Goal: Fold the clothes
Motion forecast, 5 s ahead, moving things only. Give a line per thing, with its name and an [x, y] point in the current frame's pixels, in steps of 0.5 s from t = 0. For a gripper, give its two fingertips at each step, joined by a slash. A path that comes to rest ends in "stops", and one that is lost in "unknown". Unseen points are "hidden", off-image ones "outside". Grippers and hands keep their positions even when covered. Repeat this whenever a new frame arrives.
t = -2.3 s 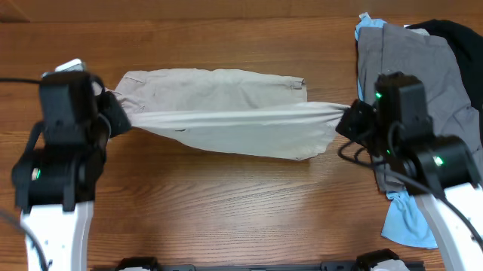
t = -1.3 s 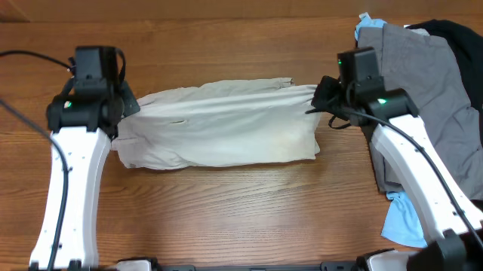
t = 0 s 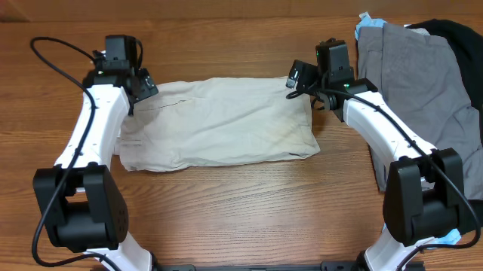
beige shorts: [215, 123] [215, 123] [215, 123] [215, 123] [215, 123] [215, 123] [216, 122] [224, 119] [215, 124] [190, 121] [181, 117]
robot's left gripper: [105, 103]/[140, 88] [106, 96]/[142, 85] [124, 111]/[157, 102] [110, 97]/[147, 87] [92, 127]/[126, 111] [106, 139]/[137, 126] [120, 140]/[148, 129] [157, 124]/[157, 124] [143, 134]/[144, 133] [111, 111]/[113, 110] [96, 99]/[98, 99]
robot's right gripper: [291, 74]/[323, 83] [288, 97]/[320, 103] [288, 101]/[320, 107] [288, 102]/[320, 108] [288, 105]/[321, 111] [288, 105]/[321, 111] [288, 105]/[321, 111] [289, 106]/[321, 112] [296, 108]/[297, 108] [281, 118]/[281, 118] [257, 119]/[257, 119]

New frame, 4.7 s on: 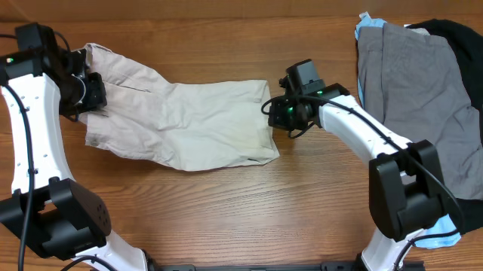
beige shorts: [178, 117] [184, 117] [199, 118] [221, 121] [219, 118] [211, 114] [204, 109] [183, 106] [177, 104] [186, 104] [199, 113]
robot's left gripper: [103, 104]/[105, 103] [110, 96]/[112, 96] [171, 85]/[173, 85] [207, 94]/[209, 95] [215, 100]/[217, 100] [167, 100]/[169, 100] [156, 71]/[159, 72] [113, 64]/[115, 64] [113, 63]/[115, 63] [153, 63]/[156, 63] [209, 96]/[211, 96]
robot's right gripper: [271, 121]/[271, 121] [254, 118]/[254, 118] [248, 131]/[248, 131] [247, 130]/[247, 130] [246, 125]/[246, 125] [273, 115]/[273, 115] [246, 126]/[246, 126] [232, 131]/[232, 131] [238, 128]/[238, 128] stops

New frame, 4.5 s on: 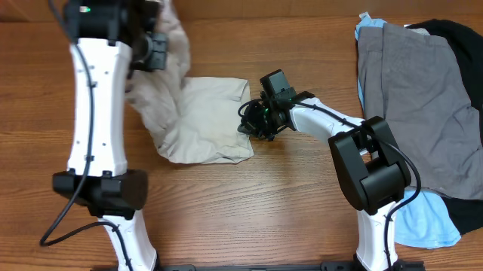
beige shorts: [186, 104] [199, 113] [212, 121] [215, 123] [220, 126] [220, 126] [220, 126] [220, 123] [208, 111] [159, 94] [111, 77]
robot's left gripper: [153, 63]/[156, 63] [209, 96]/[211, 96] [205, 95]/[239, 104] [200, 76]/[235, 86] [204, 86]/[239, 97] [157, 95]/[193, 100] [159, 115]/[187, 116] [182, 111]/[191, 112] [173, 93]/[174, 93] [83, 99]/[84, 98] [77, 107]/[76, 106]
robot's right gripper: [241, 129]/[241, 129] [240, 128]/[240, 128] [284, 63]/[299, 85] [309, 56]/[325, 79] [338, 64]/[350, 82] [339, 73]/[355, 91] [340, 76]/[357, 94] stops

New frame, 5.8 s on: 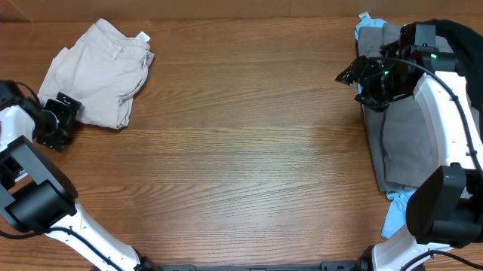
beige shorts: [98, 75] [97, 78] [95, 79] [95, 79] [92, 75] [87, 70] stops
robot's left gripper: [72, 139]/[85, 109] [61, 118]/[92, 101] [104, 93]/[139, 99] [112, 100]/[144, 107] [108, 83]/[141, 86] [94, 75]/[127, 74] [93, 75]/[126, 73] [72, 47]/[114, 46] [61, 40]/[109, 37] [71, 60]/[116, 56] [71, 61]/[117, 57]
robot's right gripper: [337, 79]/[355, 97] [337, 79]/[355, 97] [335, 80]/[353, 97] [335, 80]/[353, 98] [335, 80]/[353, 98] [335, 80]/[353, 98] [332, 74]/[357, 96] [344, 74]/[372, 96] [389, 32]/[429, 57] [387, 46]/[421, 63] [418, 28]/[475, 34]

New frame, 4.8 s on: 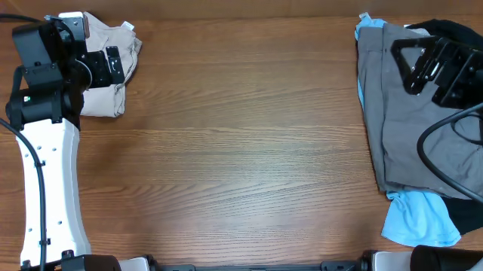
robot's left gripper: [71, 61]/[117, 57] [71, 61]/[117, 57] [72, 61]/[117, 57] [72, 61]/[117, 57] [72, 61]/[117, 57] [72, 61]/[117, 57] [72, 61]/[117, 57] [113, 159]/[150, 154] [126, 160]/[162, 157] [124, 154]/[163, 154] [121, 157]/[160, 156]
robot's right gripper: [397, 49]/[444, 56] [421, 22]/[481, 25] [368, 103]/[412, 100] [346, 142]/[385, 138] [345, 153]/[382, 152] [349, 152]/[387, 152] stops

